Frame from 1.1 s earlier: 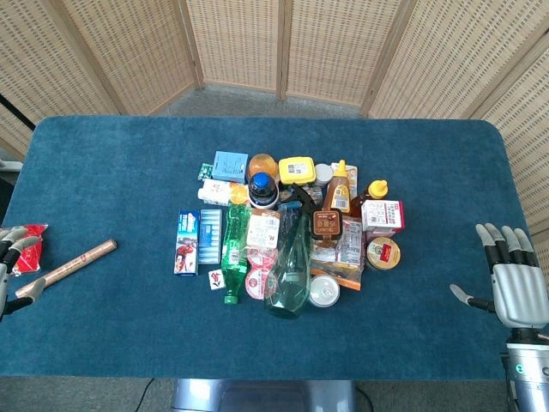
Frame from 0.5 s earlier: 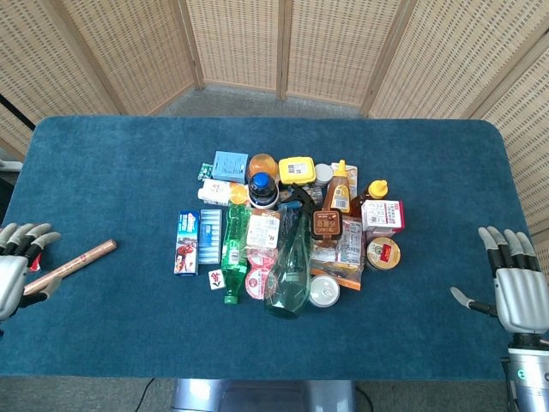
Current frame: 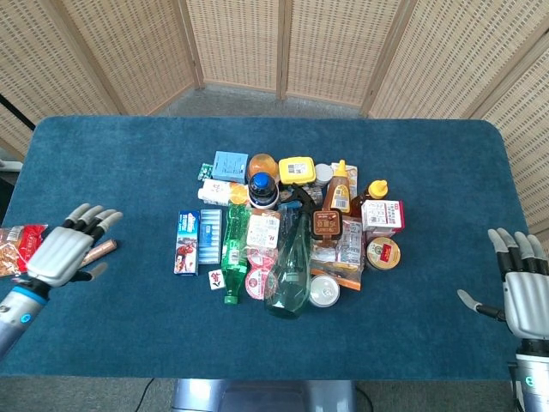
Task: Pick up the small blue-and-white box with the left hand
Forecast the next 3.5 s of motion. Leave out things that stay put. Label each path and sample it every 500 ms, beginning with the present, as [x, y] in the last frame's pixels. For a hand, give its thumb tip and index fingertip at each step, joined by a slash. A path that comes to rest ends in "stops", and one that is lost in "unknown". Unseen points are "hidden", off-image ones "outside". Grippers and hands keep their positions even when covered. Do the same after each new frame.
small blue-and-white box: [187, 243] [187, 243] [187, 243] [190, 243] [188, 244] [179, 236] [157, 201] [136, 175]
left robot hand: [106, 265]/[122, 215] [147, 264]/[171, 222] [169, 265]/[198, 227] [181, 266]/[213, 230] [182, 265]/[206, 234] [173, 255]/[187, 227] [149, 221]/[160, 187] [129, 200]/[139, 161]
right robot hand: [458, 291]/[491, 230] [470, 294]/[506, 234] [478, 297]/[519, 237] [487, 299]/[531, 239] [488, 298]/[531, 239] [484, 296]/[526, 237] [478, 297]/[519, 238] [474, 295]/[515, 238]

